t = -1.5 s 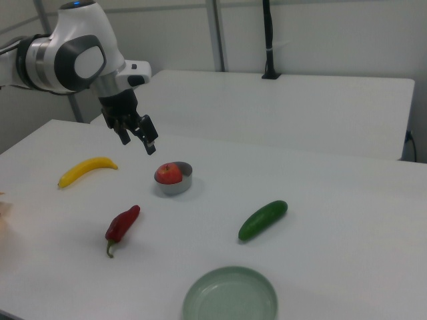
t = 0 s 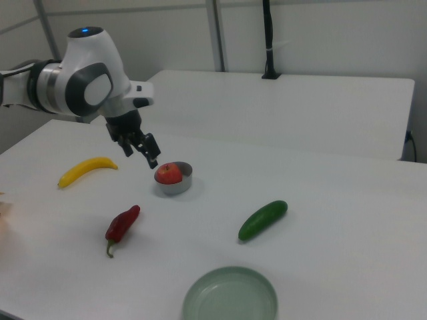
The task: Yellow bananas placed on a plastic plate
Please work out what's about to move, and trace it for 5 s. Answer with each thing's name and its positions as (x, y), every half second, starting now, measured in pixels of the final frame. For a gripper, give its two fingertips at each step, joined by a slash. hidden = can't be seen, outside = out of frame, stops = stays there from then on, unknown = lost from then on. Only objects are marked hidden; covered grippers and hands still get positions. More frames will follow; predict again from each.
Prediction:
yellow banana: (86, 168) (86, 168) (86, 168) (86, 168) (86, 168) (86, 168) (86, 168) (88, 166) (102, 150) (123, 148) (145, 160)
gripper: (153, 166)/(131, 155) (174, 175)/(154, 161) (144, 163)/(133, 146) (105, 160)/(101, 141) (85, 161)/(81, 142) (79, 164)/(72, 145) (84, 173)/(77, 156) (81, 172)/(77, 165) (97, 158)/(94, 153) (120, 137)/(116, 132) (137, 160)/(132, 156)

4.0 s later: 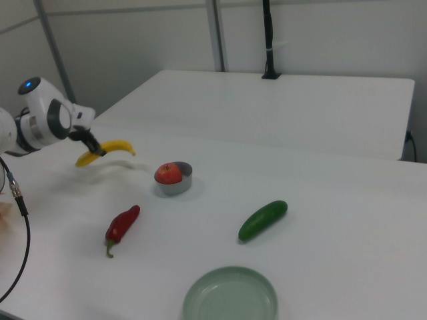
yellow banana: (103, 149) (125, 148) (147, 163) (171, 208) (196, 254) (205, 278) (209, 295) stops
gripper: (101, 154)/(98, 149) (121, 137)/(118, 132) (137, 164)/(132, 160) (153, 200)/(145, 197) (188, 264)/(177, 259) (216, 279)/(204, 275) (229, 280)/(194, 266) (219, 230)/(188, 216) (180, 171)/(158, 157) (131, 139)/(111, 126) (119, 141)/(97, 129)

